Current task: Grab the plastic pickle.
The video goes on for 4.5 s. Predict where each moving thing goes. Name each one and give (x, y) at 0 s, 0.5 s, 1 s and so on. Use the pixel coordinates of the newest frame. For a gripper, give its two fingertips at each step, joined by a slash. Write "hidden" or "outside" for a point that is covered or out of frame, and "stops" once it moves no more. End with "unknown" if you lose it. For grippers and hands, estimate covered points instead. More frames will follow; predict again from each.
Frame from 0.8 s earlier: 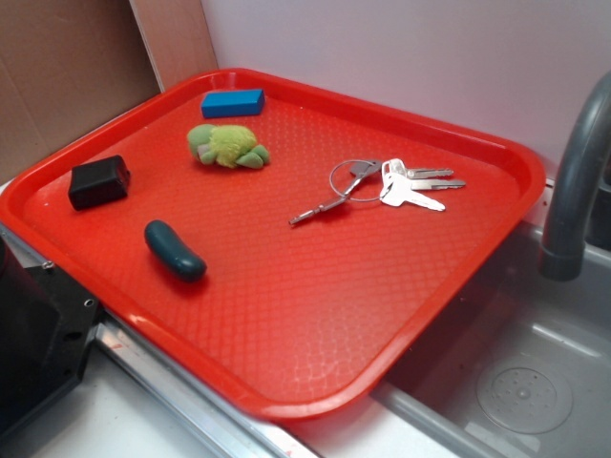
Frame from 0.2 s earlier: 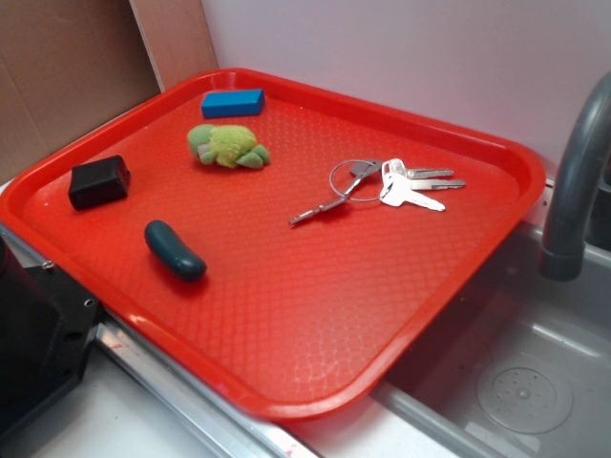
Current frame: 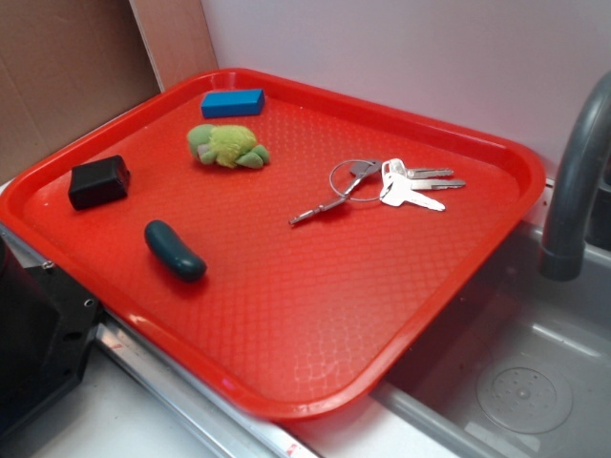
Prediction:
dark green plastic pickle: (175, 251) (175, 251) (175, 251) (175, 251) (175, 251) (175, 251) (175, 251) (174, 253) (217, 241) (244, 229)
robot's right gripper: outside (170, 48)/(186, 80) (210, 81)/(171, 130) (209, 88)/(125, 129) (217, 85)/(136, 127) (235, 173)/(144, 208) (226, 223)/(145, 253) (202, 248)/(124, 273) (263, 254)/(197, 289) (265, 264)/(221, 287)

